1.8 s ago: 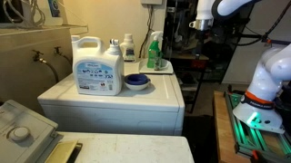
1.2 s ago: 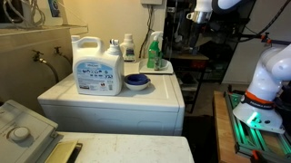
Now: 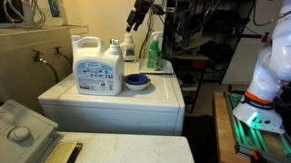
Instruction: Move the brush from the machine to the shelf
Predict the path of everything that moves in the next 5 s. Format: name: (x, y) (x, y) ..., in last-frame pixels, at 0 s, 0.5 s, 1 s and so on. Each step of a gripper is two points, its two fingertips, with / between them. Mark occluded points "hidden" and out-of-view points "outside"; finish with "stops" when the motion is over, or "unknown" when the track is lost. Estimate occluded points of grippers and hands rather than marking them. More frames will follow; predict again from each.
gripper: (135, 30)/(128, 31) (128, 38)/(121, 39) (121, 54)/(113, 56) (121, 57)/(112, 60) (130, 67)/(121, 71) (130, 69)/(119, 72) (127, 73)/(115, 74) (123, 73)/(112, 74) (128, 66)/(117, 69) (126, 62)/(115, 65) (129, 66)/(121, 70)

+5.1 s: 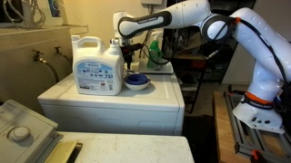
white and blue scrub brush: (112, 69) (112, 68) (114, 66) (117, 61) (115, 66) stops
gripper: (129, 69)/(123, 73) (125, 73)/(123, 74) (123, 68)/(122, 69) (121, 50)/(119, 51) (124, 45)/(122, 45) (132, 63)/(126, 66) (139, 69)/(130, 74) (139, 72)/(133, 76) (142, 71)/(133, 76) (140, 76)/(136, 78) (137, 74)/(134, 75)

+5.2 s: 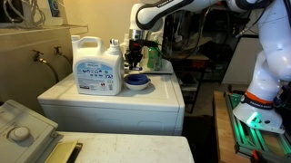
white and blue scrub brush: (117, 66) (114, 64) (111, 58) (107, 46) (103, 33) (100, 15) (92, 4) (80, 2) (66, 9) (58, 19) (57, 23)
gripper: (134, 69)/(131, 70) (128, 57)/(125, 56) (123, 48)/(119, 47) (119, 37)/(115, 35) (117, 23)/(114, 21) (118, 6)/(115, 2) outside outside (81, 1)/outside (75, 12)/(70, 12) (74, 22)/(69, 23)

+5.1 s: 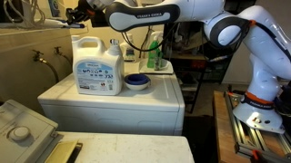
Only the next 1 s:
gripper: (74, 23)/(69, 23) (75, 24)/(67, 24) (80, 8)/(63, 5)

